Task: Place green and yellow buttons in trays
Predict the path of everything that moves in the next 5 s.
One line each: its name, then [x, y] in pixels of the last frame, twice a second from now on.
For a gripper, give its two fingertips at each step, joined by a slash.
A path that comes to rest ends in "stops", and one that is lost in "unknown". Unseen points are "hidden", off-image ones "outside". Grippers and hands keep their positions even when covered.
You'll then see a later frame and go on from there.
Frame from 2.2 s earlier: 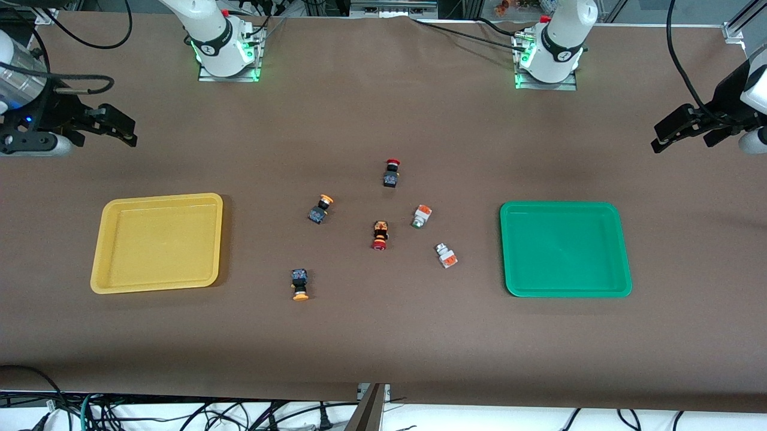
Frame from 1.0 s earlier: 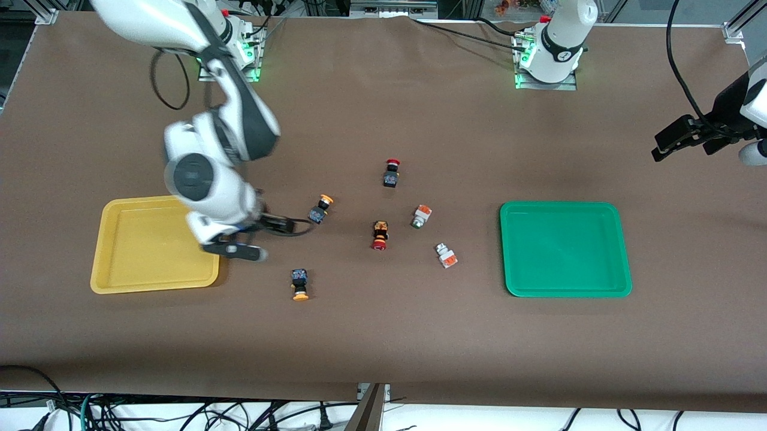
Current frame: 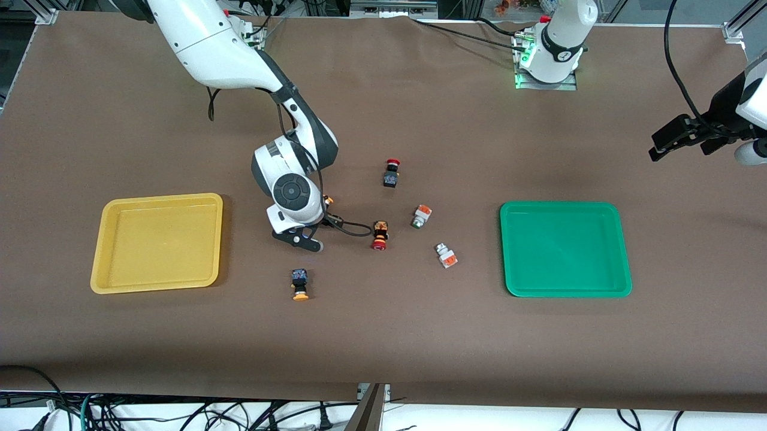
yellow button with black body: [321, 211] [264, 221] [206, 232] hidden hidden [157, 244] [157, 244] [157, 244] hidden hidden [157, 244]
yellow button with black body: [300, 284] [300, 284] [300, 284] [300, 284] [300, 284] [300, 284] [299, 284] [283, 286] [199, 264] [196, 250] [194, 239]
robot's left gripper: [652, 156]/[700, 150] [653, 156]/[701, 150] [653, 158]/[700, 152] [652, 159]/[700, 153] [647, 162]/[694, 156] [608, 188]/[652, 183] [542, 194]/[582, 187] [479, 234]/[512, 224] [412, 244]/[439, 235] [423, 257]/[450, 246] [431, 258]/[452, 251]
robot's right gripper: [303, 214]/[331, 224] [310, 216]/[323, 221] [227, 239]/[242, 241] [148, 251]/[169, 249] [242, 250]/[276, 250] [277, 273]/[309, 272] [292, 278]/[316, 277] [280, 283]/[294, 283] [186, 259]/[202, 257] [173, 237]/[191, 234] [145, 240]/[184, 233]

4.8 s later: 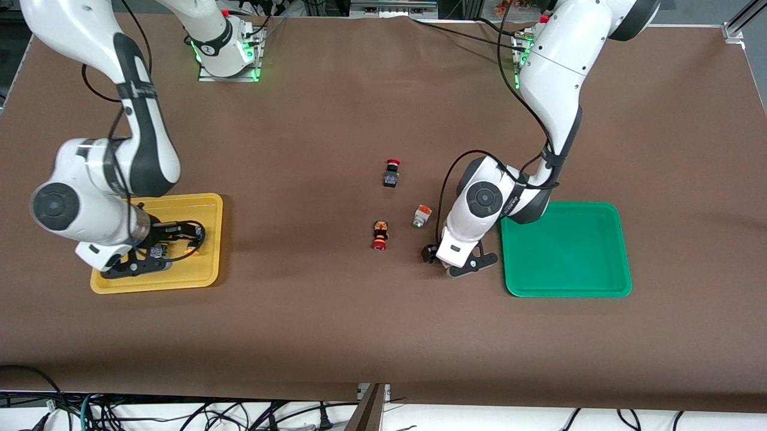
robot's left gripper: [429, 260]/[457, 251] [439, 255]/[451, 252] [491, 245]/[505, 243] [536, 245]/[551, 245] [512, 241]/[546, 240] [439, 208]/[473, 204] [408, 206]/[438, 205] [411, 209]/[441, 208] [419, 212]/[433, 211] [433, 225]/[448, 224] [503, 230]/[519, 231]
robot's right gripper: [153, 243]/[189, 237] [120, 212]/[163, 205] [70, 153]/[121, 146] stops

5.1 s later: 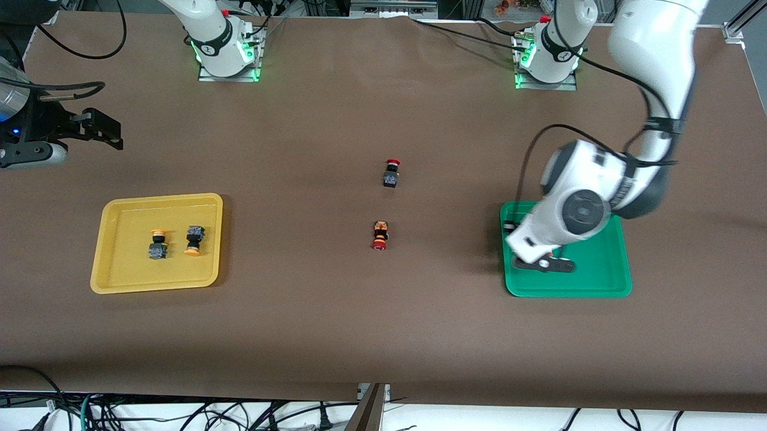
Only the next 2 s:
robot's left gripper: [516, 233]/[532, 234] [576, 242]/[591, 244] [575, 248]/[609, 258] [603, 216]/[650, 231] [598, 187]/[650, 204]

